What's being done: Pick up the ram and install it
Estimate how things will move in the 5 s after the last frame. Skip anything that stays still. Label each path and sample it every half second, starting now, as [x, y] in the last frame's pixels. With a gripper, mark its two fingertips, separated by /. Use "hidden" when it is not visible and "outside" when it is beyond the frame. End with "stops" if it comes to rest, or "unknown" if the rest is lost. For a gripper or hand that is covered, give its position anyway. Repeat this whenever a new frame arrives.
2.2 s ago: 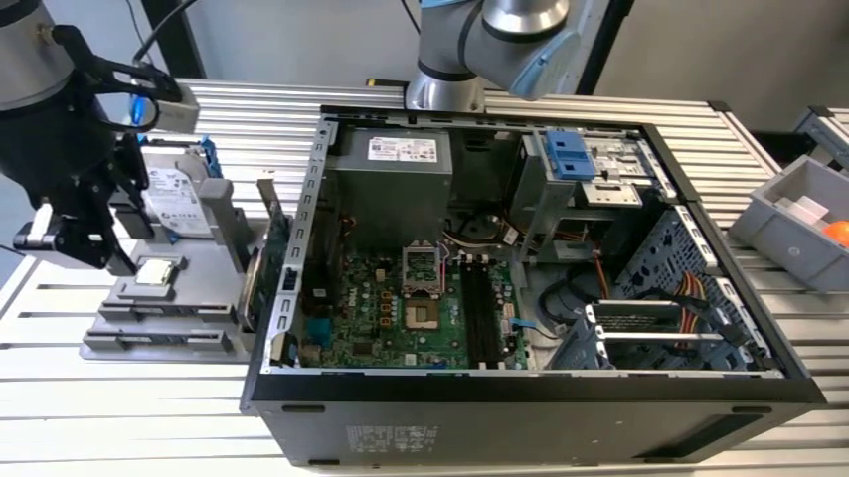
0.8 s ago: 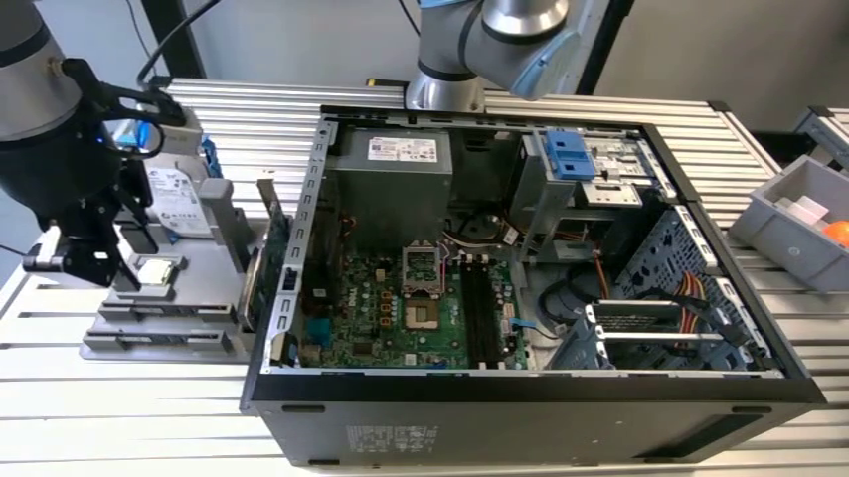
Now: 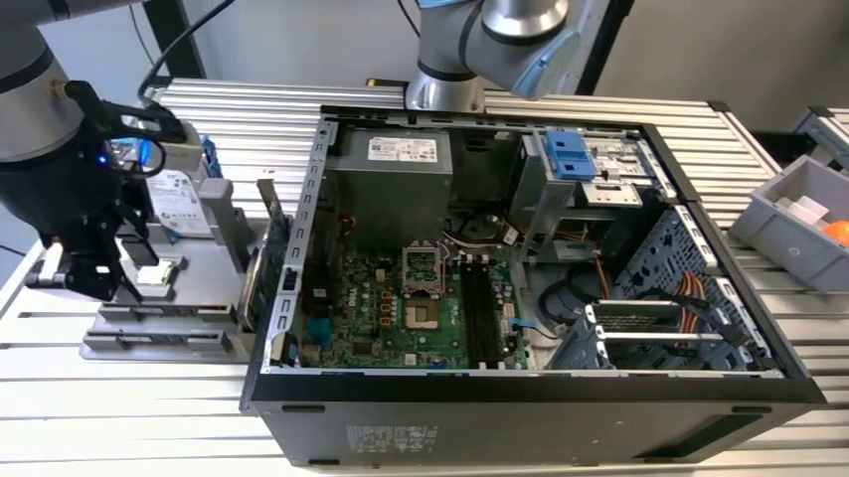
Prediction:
gripper: [150, 236]/[116, 311] [150, 245]/[116, 321] [151, 253]/[117, 329] [153, 256]/[120, 332] [155, 260]/[123, 335] [157, 264]/[125, 339] [159, 269]/[128, 344] [161, 274]/[131, 348] [163, 277]/[134, 351] [165, 281]/[136, 355] [168, 286]/[139, 359]

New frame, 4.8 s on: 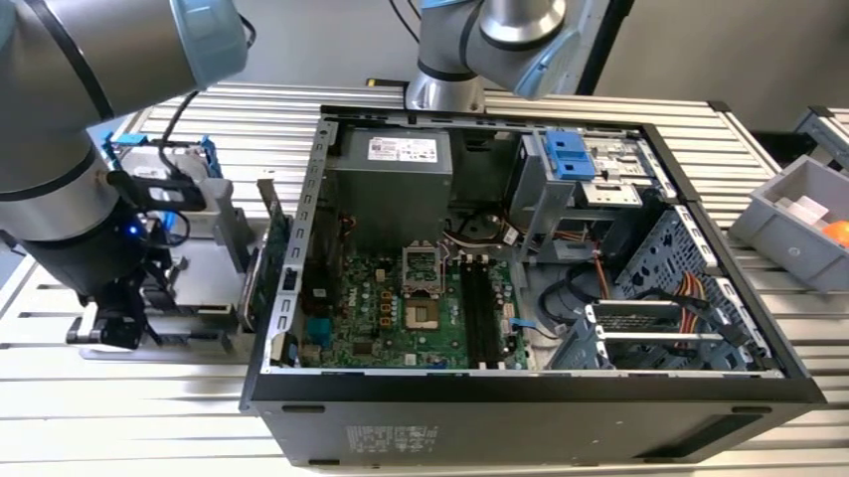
gripper: [167, 284]/[138, 357] [169, 289]/[141, 361] [170, 293]/[142, 365] [170, 297]/[142, 368] [169, 297]/[142, 369] [169, 297]/[142, 369] [169, 297]/[142, 369] [169, 297]/[142, 369] [161, 337]/[161, 337] stops

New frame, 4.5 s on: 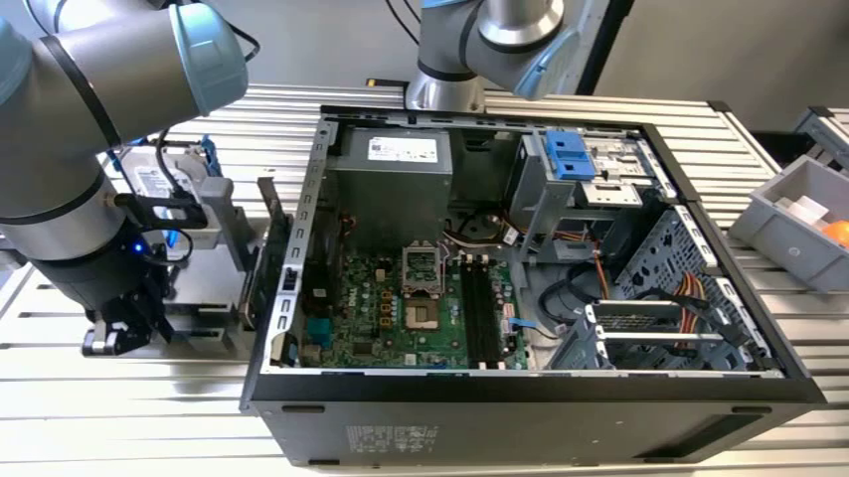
RAM stick: [157, 341] [155, 339] [154, 337] [151, 333] [149, 331] [148, 328] [146, 326] [144, 323] [142, 319] stops
gripper: [161, 337]/[161, 337] [161, 337]/[161, 337] [160, 335]/[160, 335] [157, 333]/[157, 333] [156, 331]/[156, 331] [154, 328]/[154, 328] [152, 325]/[152, 325] [150, 323]/[150, 323] [148, 320]/[148, 320] [146, 317]/[146, 317] [143, 315]/[143, 315]

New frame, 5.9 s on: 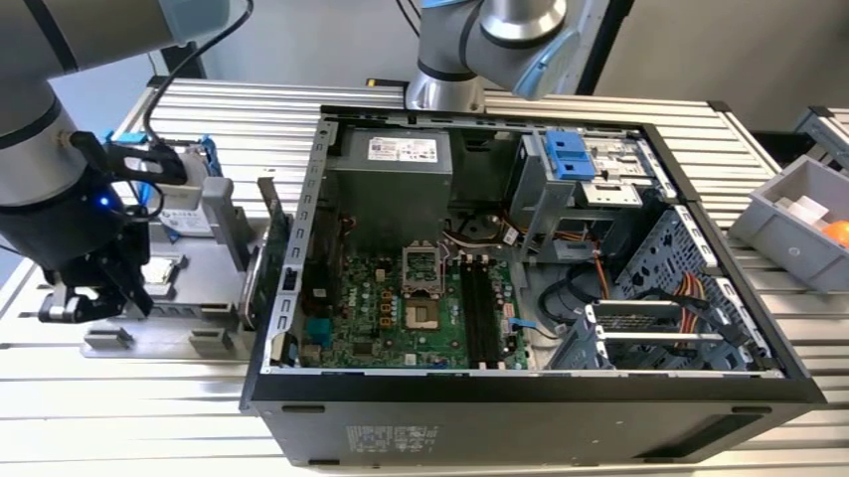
RAM stick: [135, 310] [133, 307] [131, 305] [129, 302] [126, 299] [124, 296] [121, 292] [119, 288] [116, 284] [113, 280] [111, 276]
gripper: [140, 310]/[140, 310] [138, 306]/[138, 306] [136, 304]/[136, 304] [133, 301]/[133, 301] [131, 297]/[131, 297] [128, 294]/[128, 294] [125, 290]/[125, 290] [123, 287]/[123, 287] [120, 283]/[120, 283] [117, 279]/[117, 279] [114, 275]/[114, 275]

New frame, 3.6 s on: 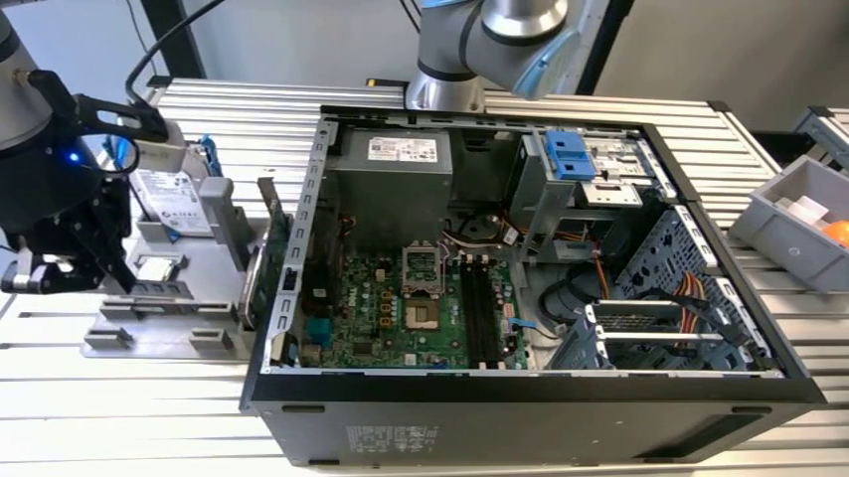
RAM stick: [118, 288] [115, 284] [113, 280] [110, 276] [107, 272] [104, 267] [101, 263] [96, 257] [89, 250] [84, 244] [79, 237]
gripper: [122, 286]/[122, 286] [119, 283]/[119, 283] [116, 279]/[116, 279] [113, 275]/[113, 275] [110, 270]/[110, 270] [106, 266]/[106, 266] [103, 261]/[103, 261] [100, 257]/[100, 257] [97, 250]/[97, 250] [94, 244]/[94, 244] [89, 237]/[89, 237]

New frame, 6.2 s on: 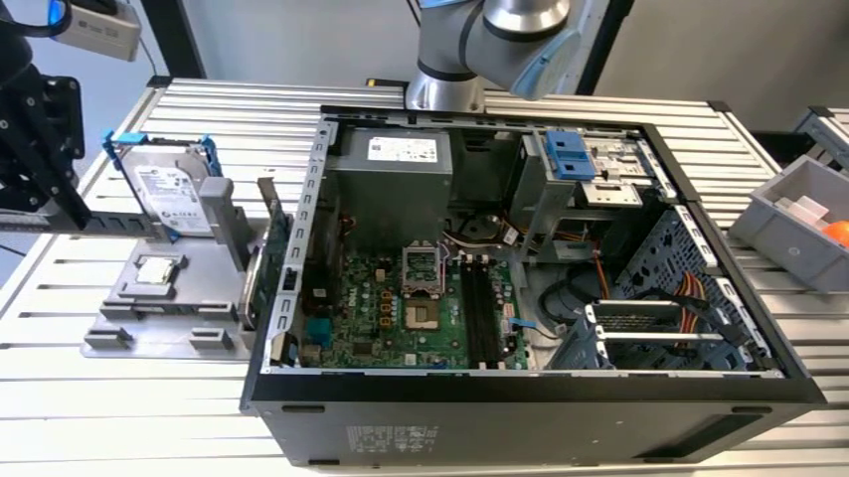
RAM stick: [70, 223] [69, 222] [73, 221] [86, 221] [102, 221] [115, 221] [128, 221] [141, 221] [153, 221] [165, 221] [177, 221]
gripper: [77, 222]/[77, 222] [74, 218]/[74, 218] [75, 218]/[75, 218] [86, 218]/[86, 218] [100, 218]/[100, 218] [119, 219]/[119, 219] [132, 219]/[132, 219] [145, 219]/[145, 219] [158, 219]/[158, 219] [171, 219]/[171, 219] [182, 220]/[182, 220]

